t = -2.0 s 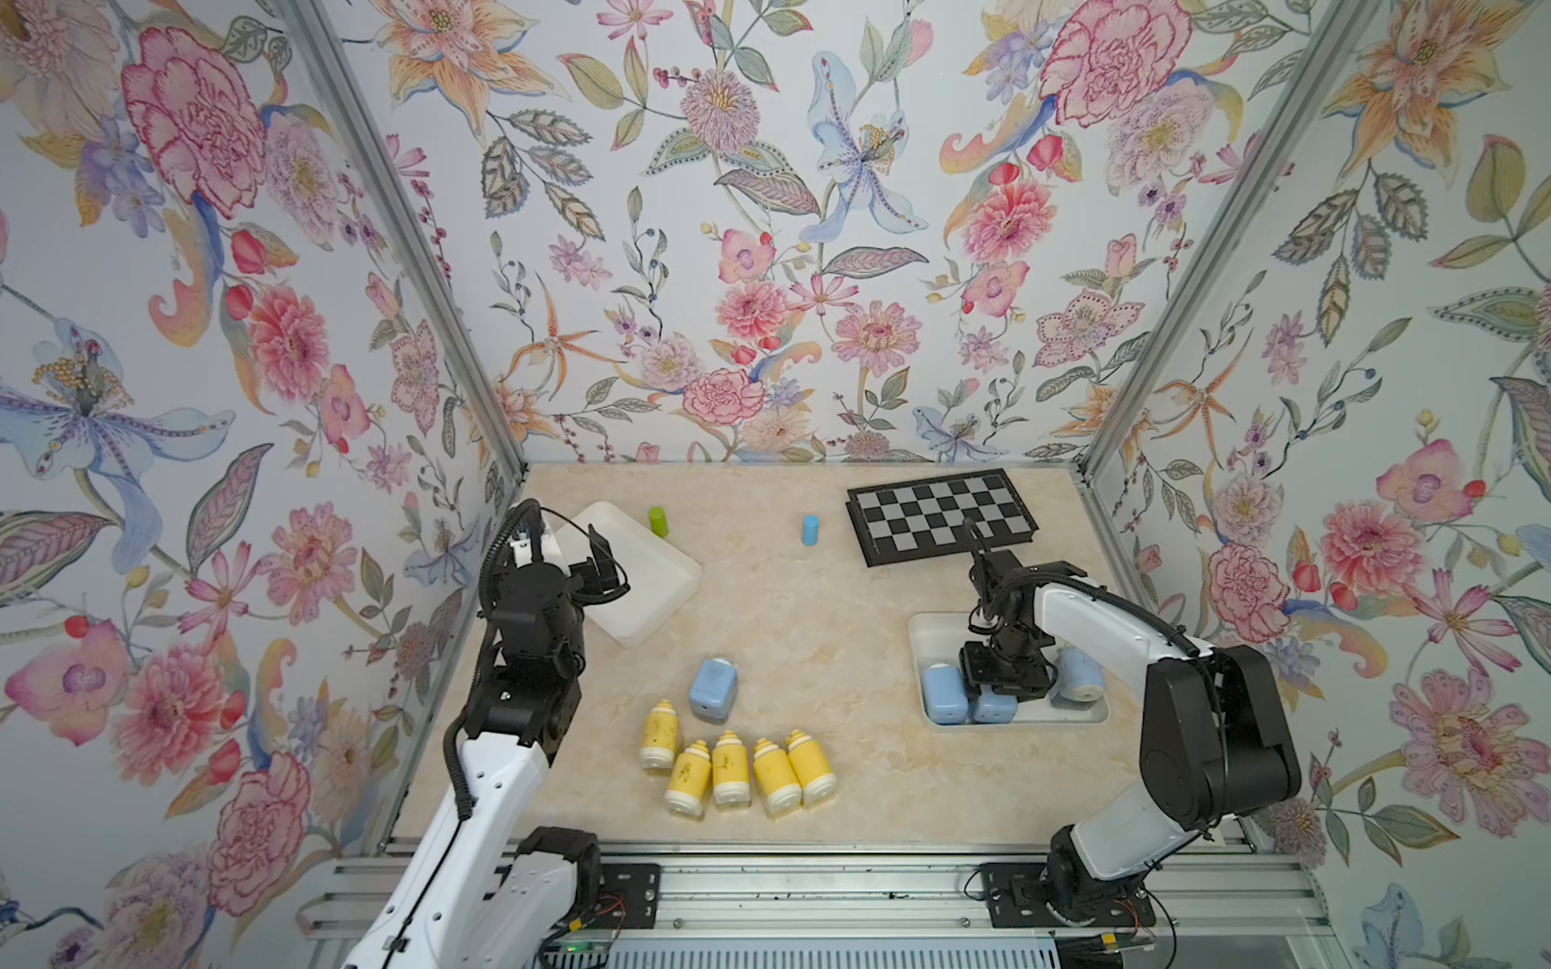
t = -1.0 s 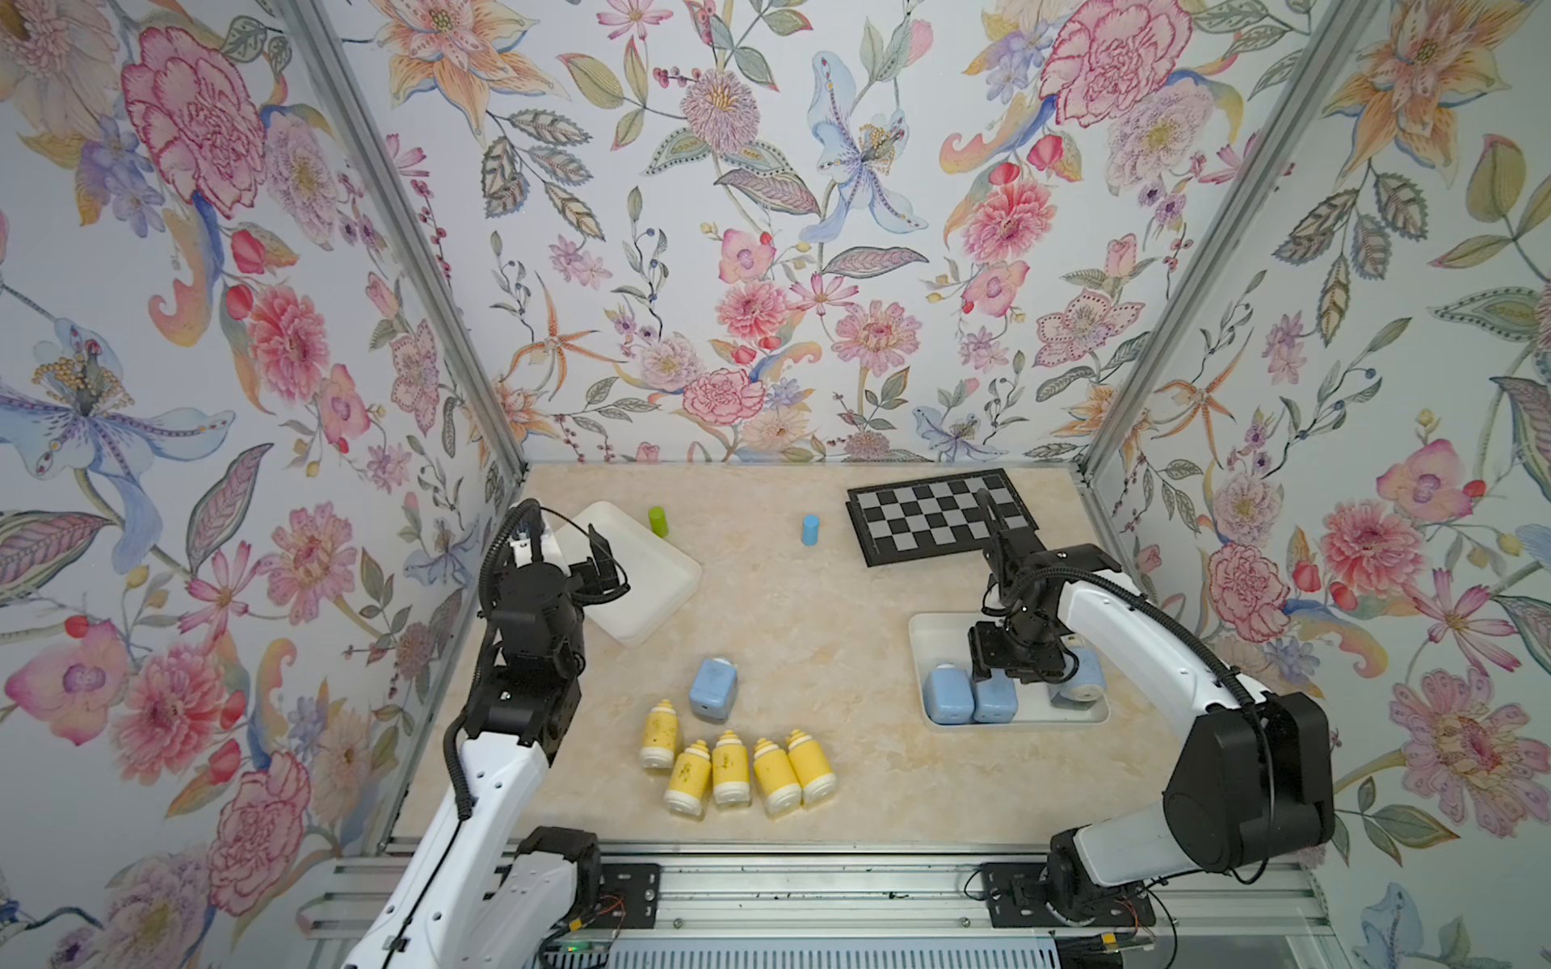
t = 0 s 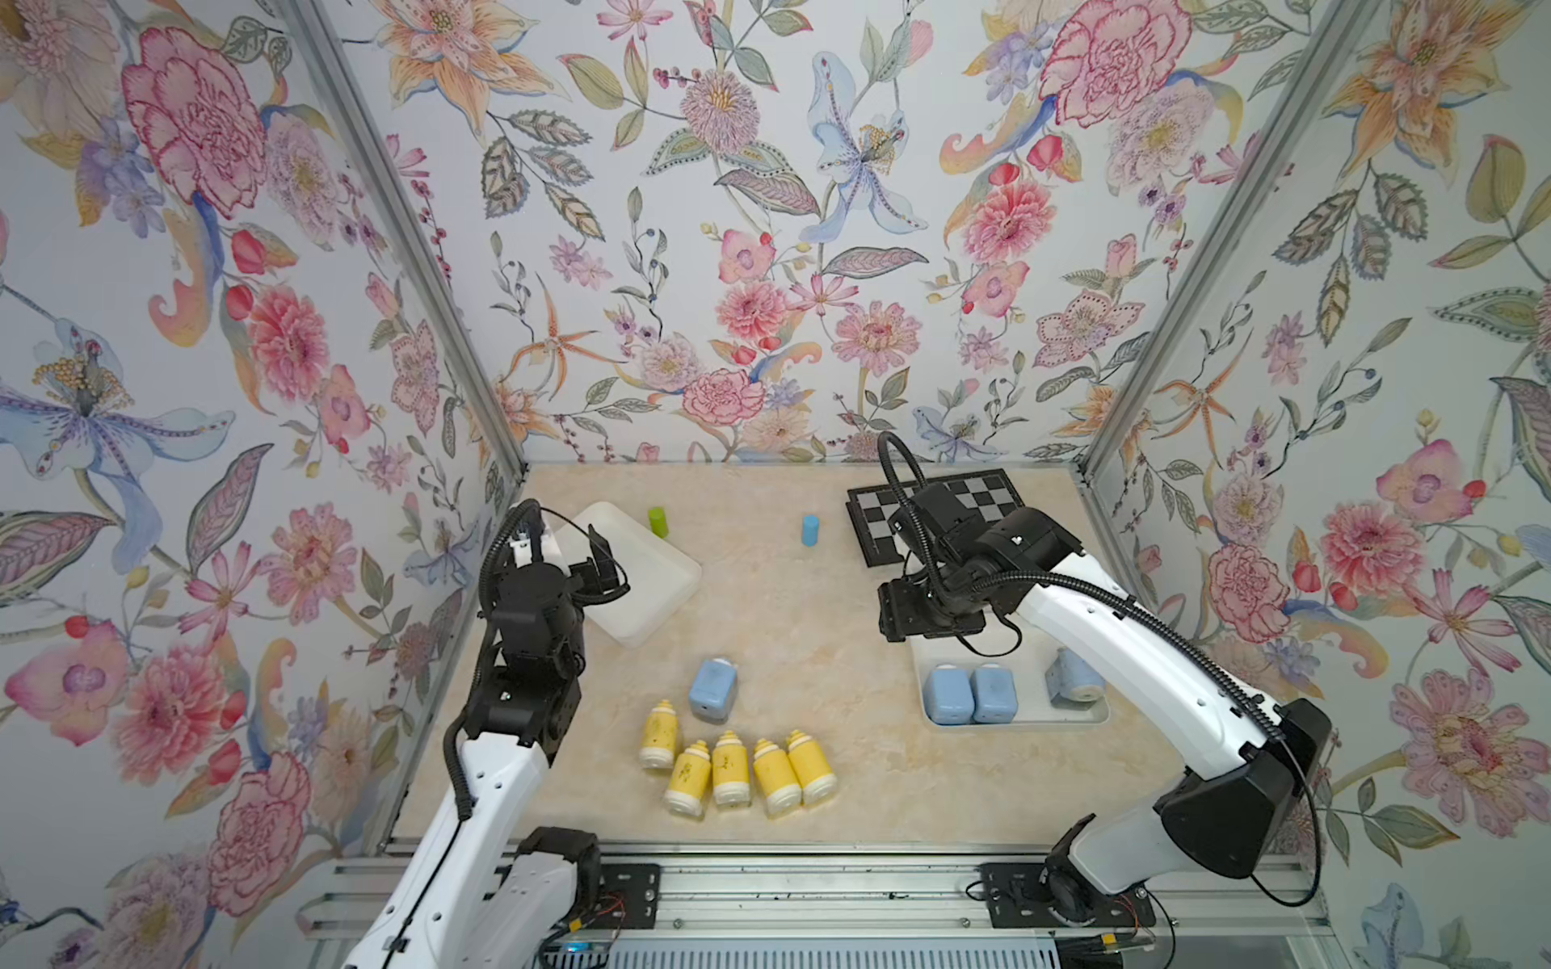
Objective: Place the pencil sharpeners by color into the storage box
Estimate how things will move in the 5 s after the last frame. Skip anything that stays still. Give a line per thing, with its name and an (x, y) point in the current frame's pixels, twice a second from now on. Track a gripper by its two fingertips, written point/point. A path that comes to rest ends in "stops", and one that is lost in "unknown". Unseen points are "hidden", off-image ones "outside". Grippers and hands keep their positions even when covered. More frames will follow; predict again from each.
blue pencil sharpener: (713, 688) (713, 688) (713, 688) (713, 688) (714, 691) (716, 693) (733, 680) (819, 662) (944, 648) (1047, 659) (1057, 671)
robot's right gripper: (883, 627)/(930, 623) (792, 640)/(845, 633) (700, 672)/(761, 674) (685, 678)/(742, 686) (688, 689)/(733, 694) (695, 690)/(730, 693) (711, 679)/(746, 678) (743, 661)/(778, 656) (906, 622)/(945, 617) (1020, 649)/(1062, 649) (1035, 664)/(1076, 670)

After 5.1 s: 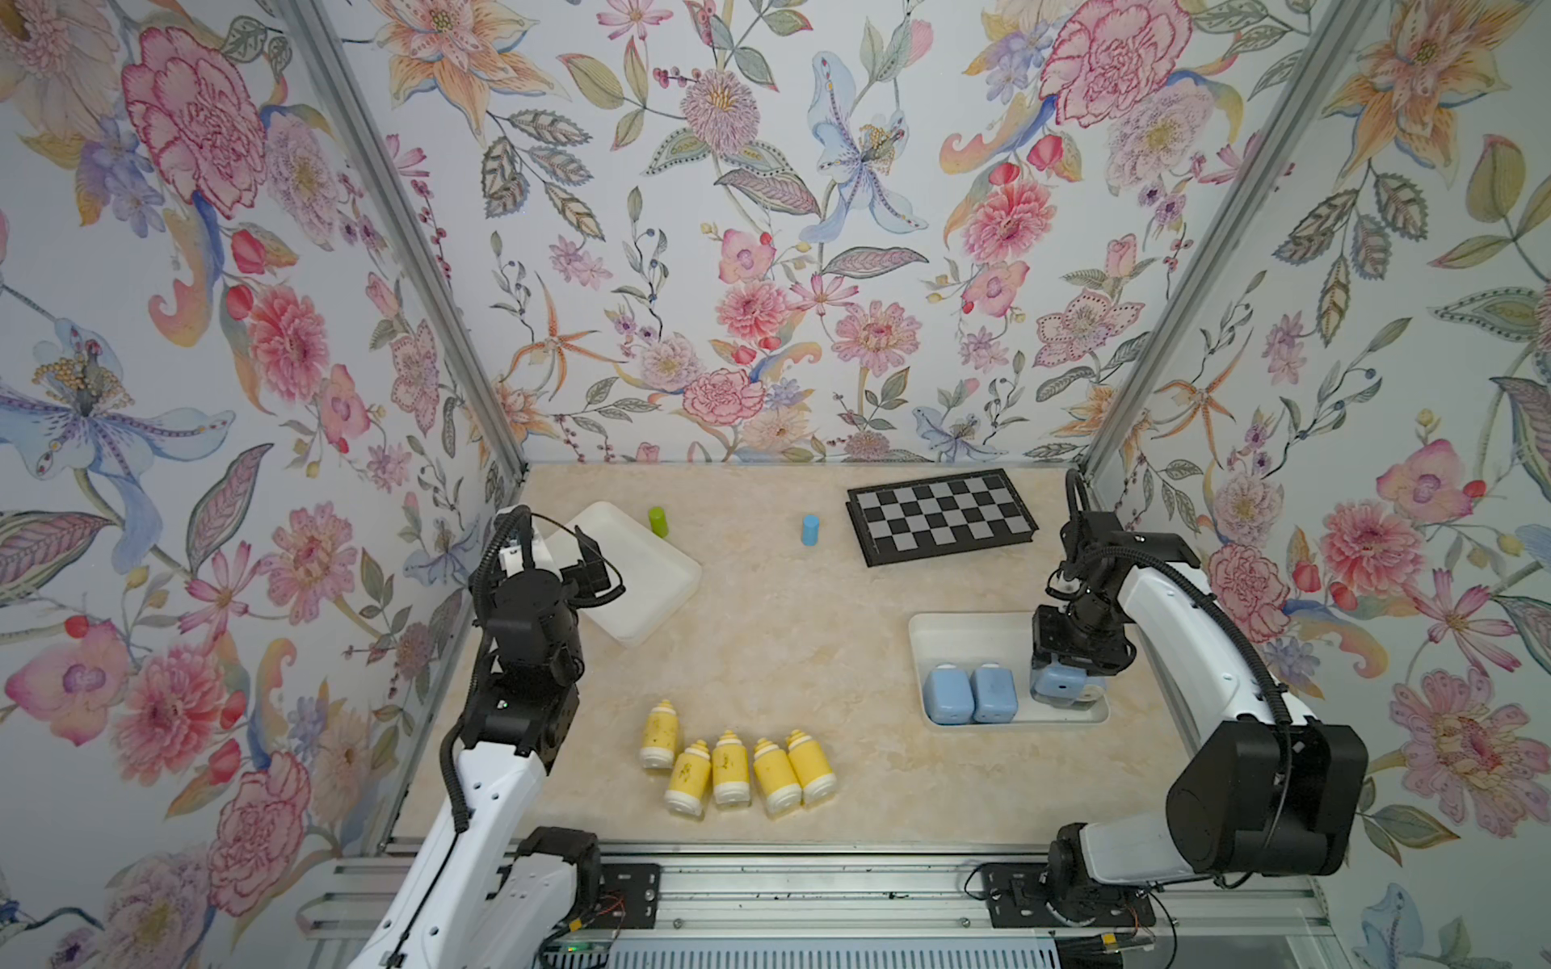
robot's left gripper: (504, 551)/(578, 531) (506, 550)/(581, 530) (507, 550)/(581, 530) (507, 550)/(581, 530) (507, 550)/(581, 530) (507, 550)/(581, 530) (507, 550)/(581, 530) (507, 549)/(581, 529) (510, 550)/(584, 531) (549, 533)/(617, 526) (608, 556)/(664, 566)
robot's right gripper: (1035, 665)/(1074, 672) (1026, 669)/(1064, 676) (1020, 674)/(1056, 679) (1015, 673)/(1058, 678) (1017, 655)/(1062, 658) (1026, 637)/(1038, 639) (1020, 650)/(1029, 651) (1007, 658)/(1016, 659) (993, 619)/(1010, 620) (952, 584)/(976, 585) (953, 585)/(978, 587)

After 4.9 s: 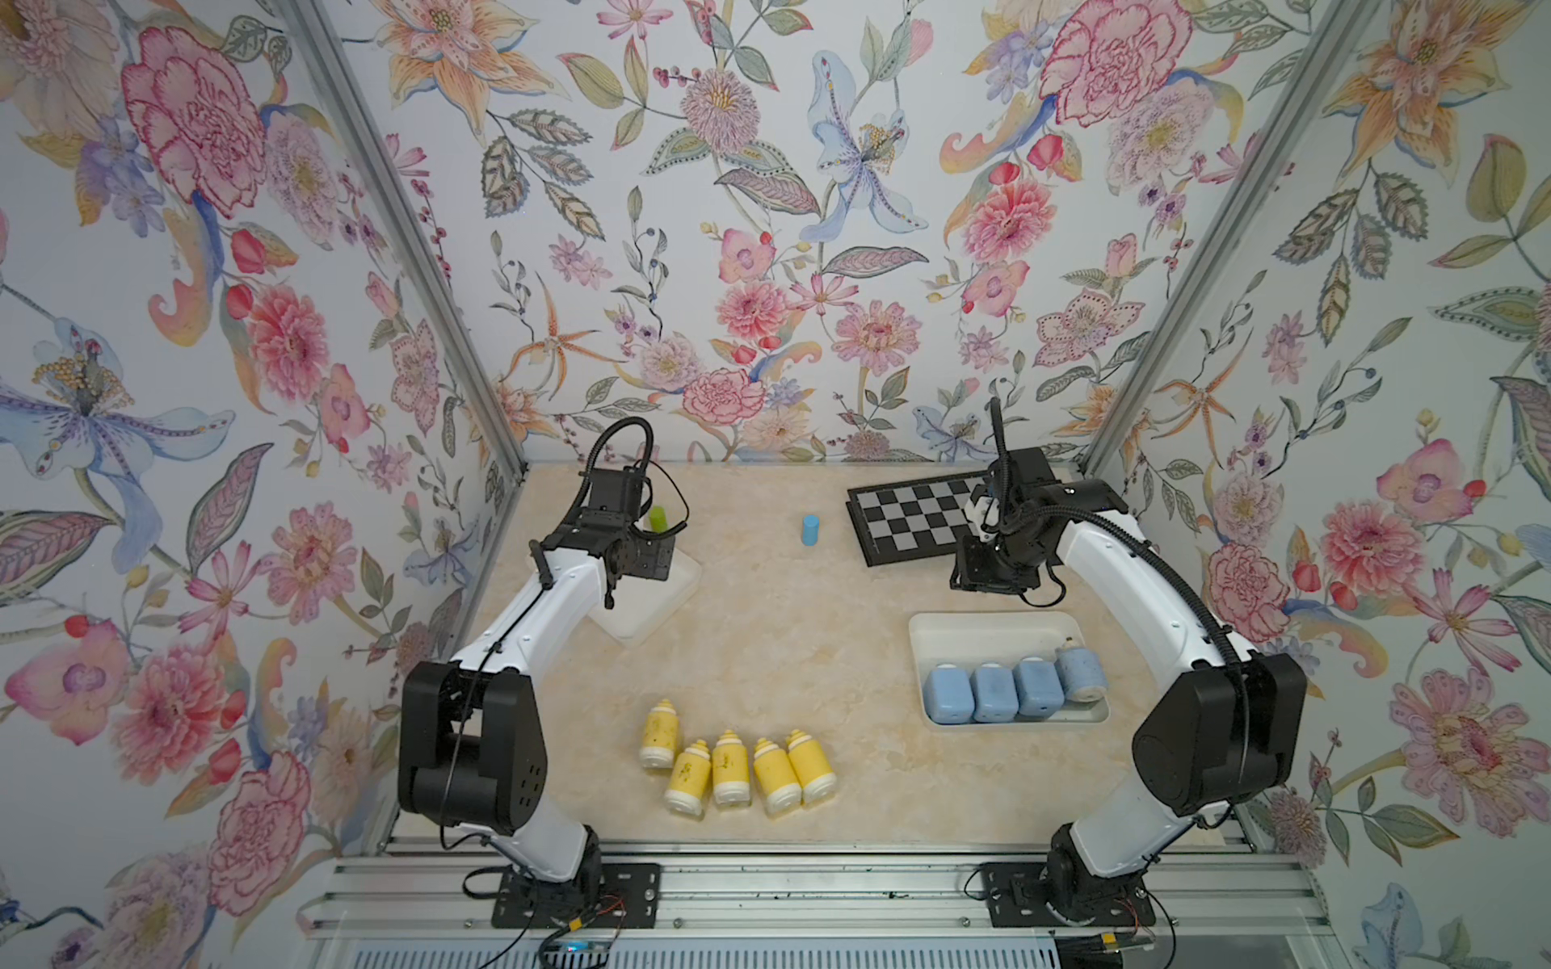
white storage tray: (620, 572) (612, 570) (607, 569) (606, 569) (602, 583) (620, 603) (681, 603) (705, 601) stops
robot's left gripper: (600, 544)/(660, 552) (632, 582)/(678, 592) (643, 598)/(675, 606) (649, 608)/(668, 612) (655, 630)/(662, 631) (688, 639)/(692, 639) (761, 620)/(767, 620) (786, 611)/(802, 610) (749, 579)/(775, 577) (613, 557)/(646, 550) (572, 550)/(605, 542)
robot's right gripper: (951, 585)/(976, 587) (953, 592)/(977, 595) (954, 594)/(978, 598) (954, 600)/(979, 604) (952, 599)/(976, 603) (952, 594)/(976, 599) (954, 595)/(977, 600) (955, 596)/(978, 601) (900, 622)/(930, 622) (831, 689)/(867, 676) (808, 737)/(847, 719)

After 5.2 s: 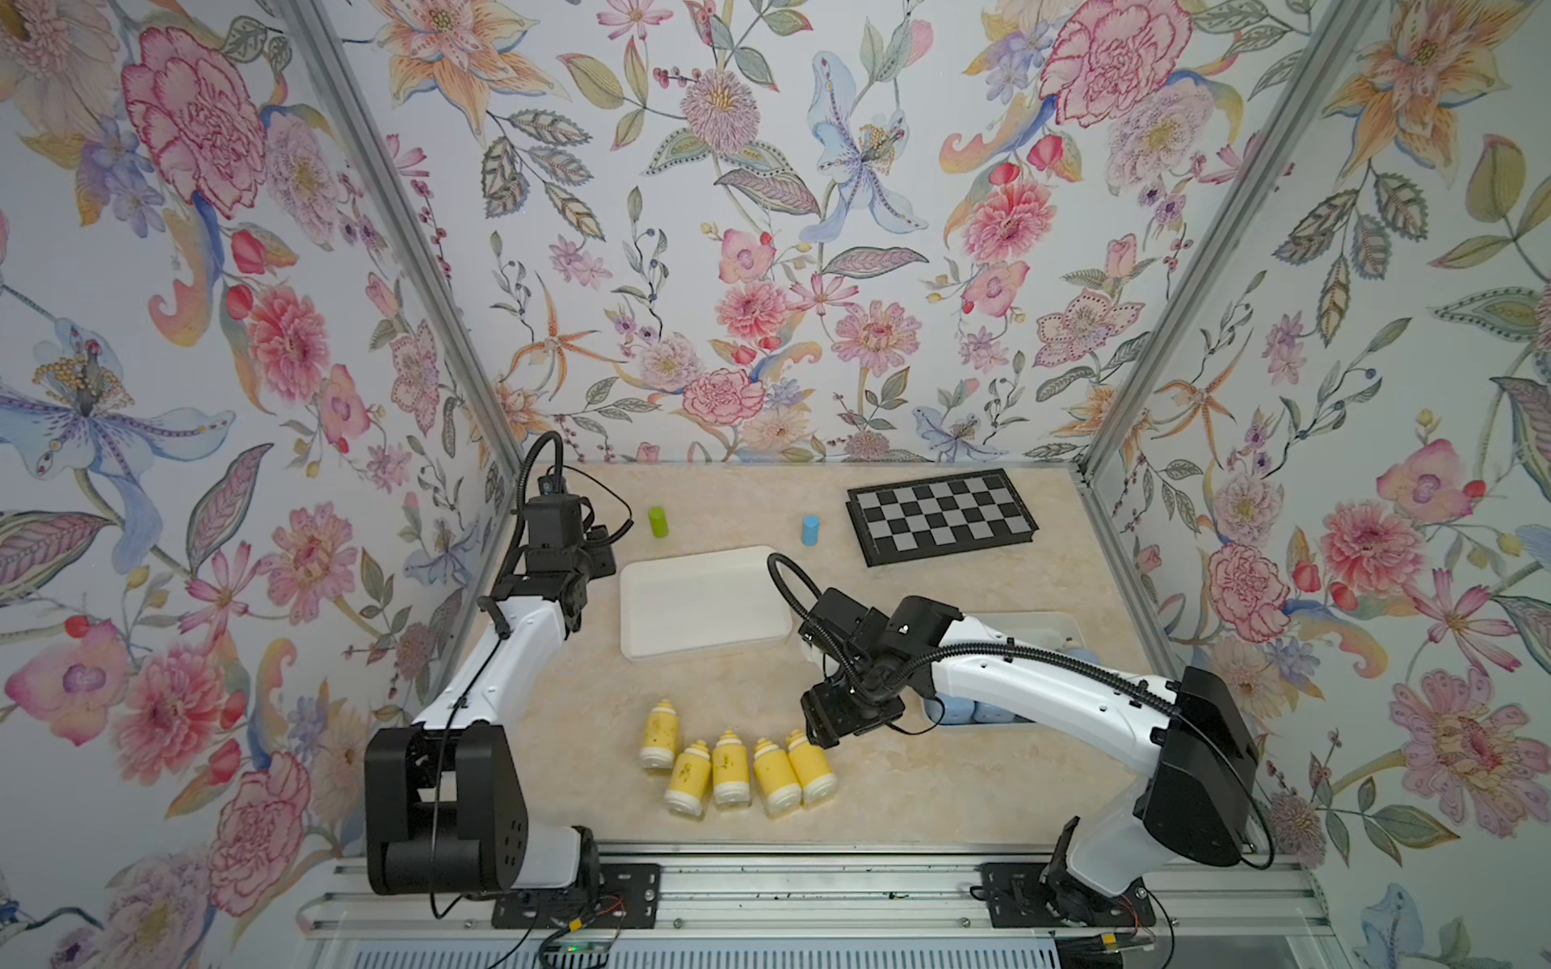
yellow pencil sharpener: (812, 768) (812, 768) (812, 768) (813, 770) (814, 773) (814, 773) (822, 756) (820, 732) (818, 707) (812, 654) (761, 591)
robot's right gripper: (810, 739)/(851, 723) (807, 748)/(851, 731) (802, 761)/(843, 742) (801, 771)/(833, 755) (799, 780)/(830, 765) (801, 780)/(829, 767) (808, 762)/(836, 751) (813, 755)/(842, 743) (812, 755)/(840, 742) (797, 664)/(823, 655) (745, 595)/(770, 588)

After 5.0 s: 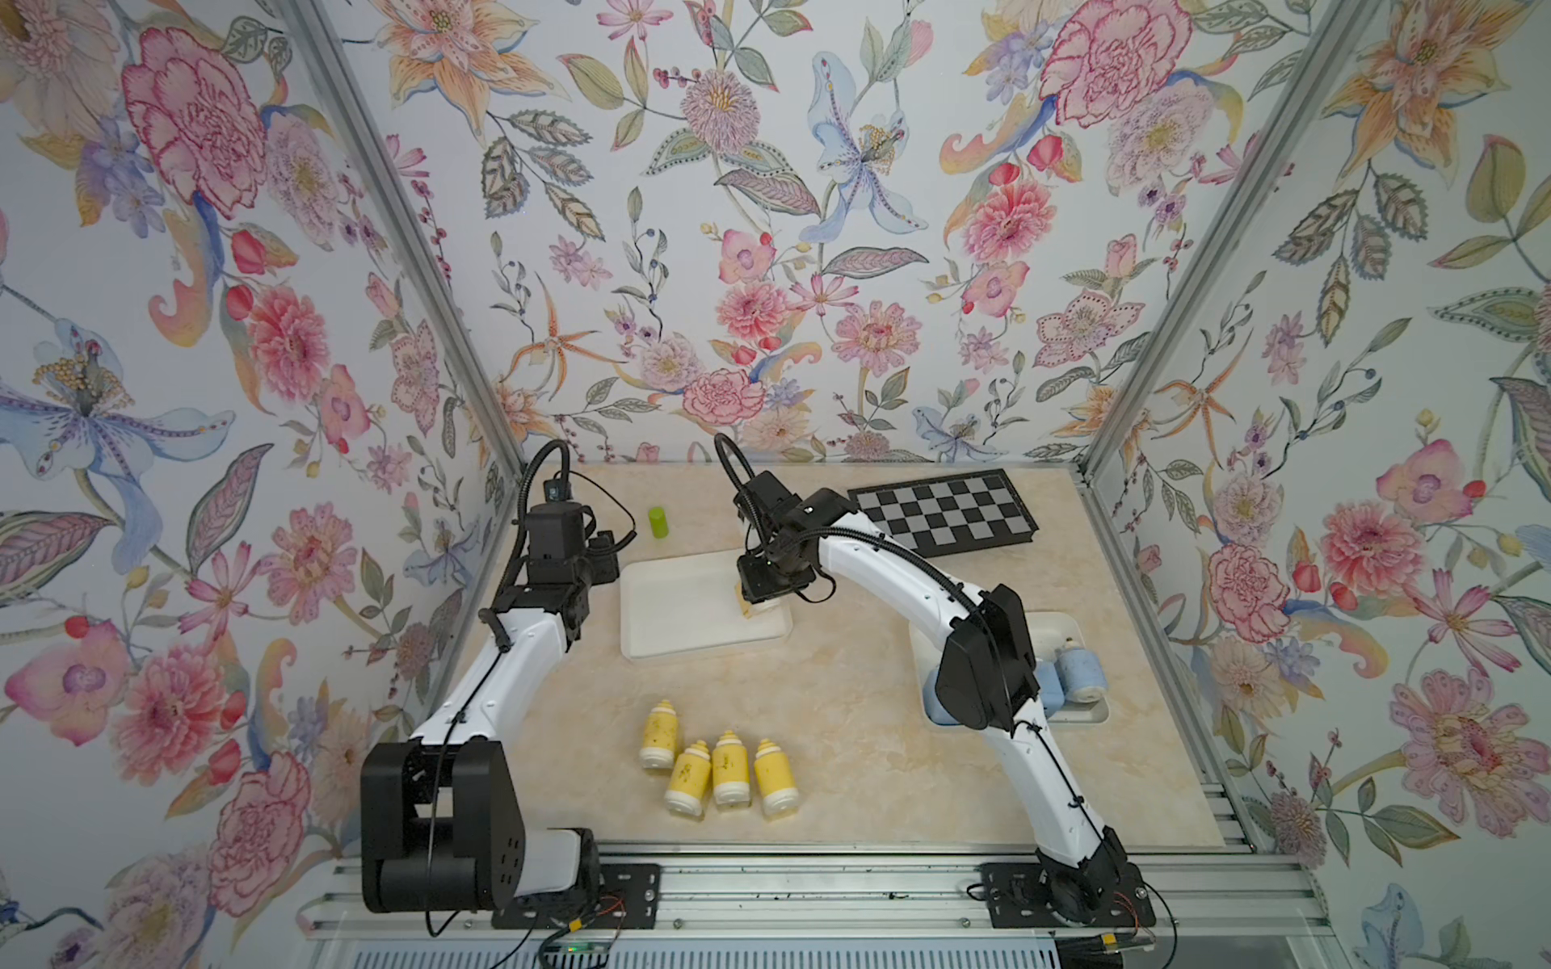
robot's right gripper: (745, 595)/(770, 588) (755, 608)/(780, 603) (763, 616)/(789, 611) (767, 623)/(793, 617) (762, 612)/(789, 607) (764, 618)/(791, 613) (761, 620)/(795, 613) (760, 611)/(796, 604) (757, 601)/(793, 594) stops

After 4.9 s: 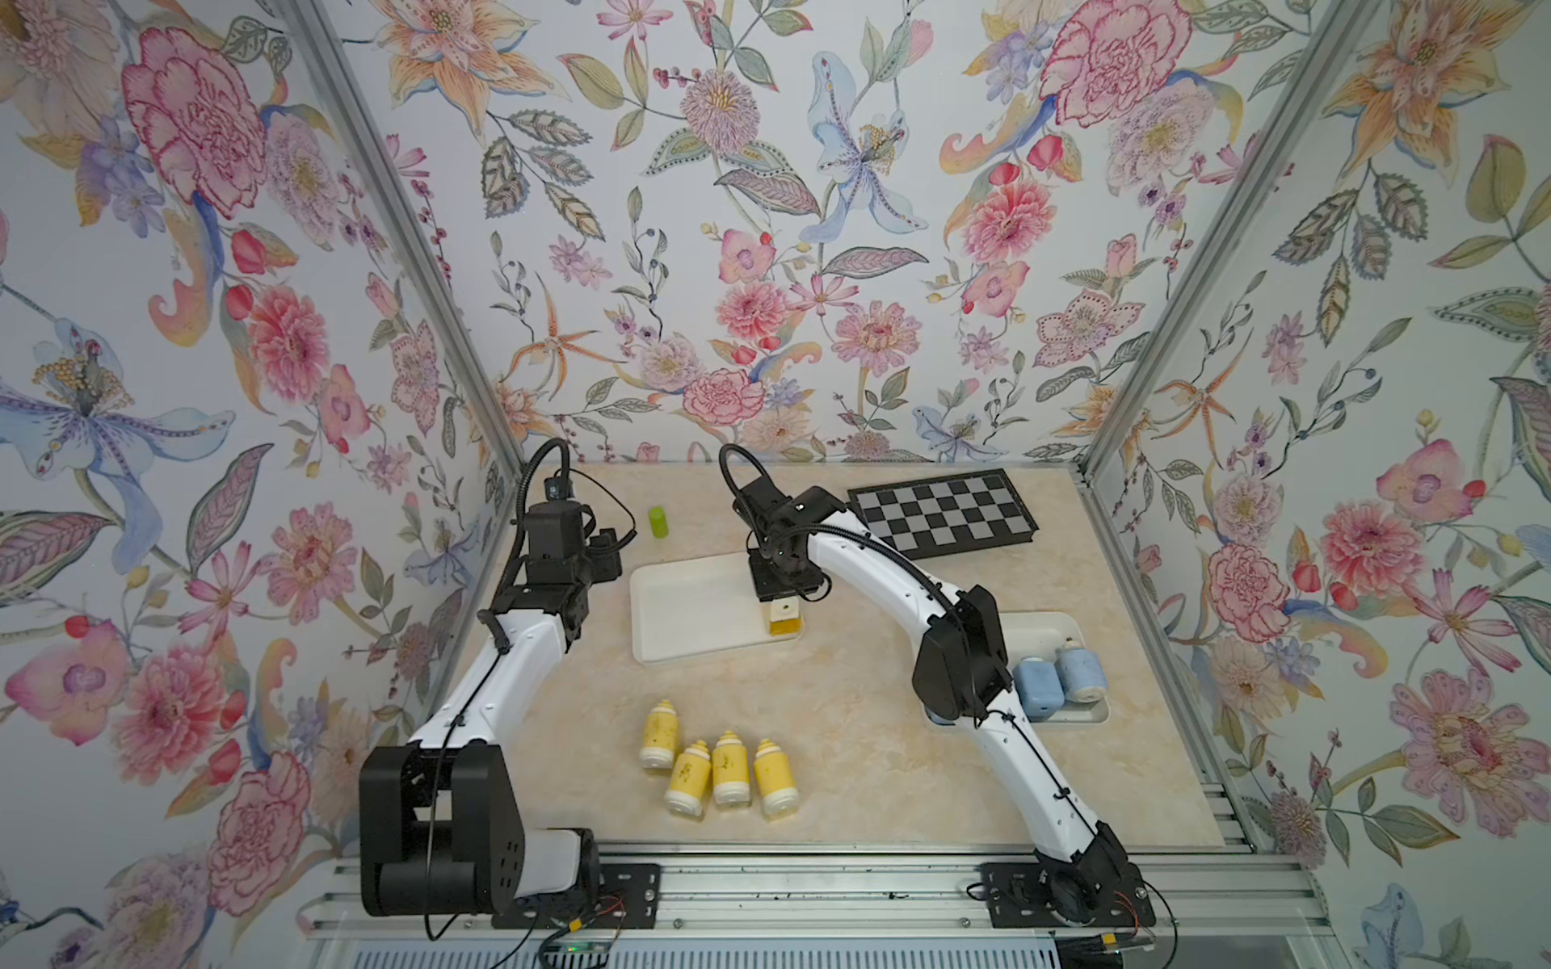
robot's right gripper: (764, 597)/(789, 592) (753, 598)/(779, 591) (760, 595)/(785, 588) (774, 596)/(800, 590) (774, 604)/(806, 596) (775, 596)/(812, 588) (794, 692)/(840, 676) (779, 778)/(824, 762) (769, 793)/(808, 778) stops

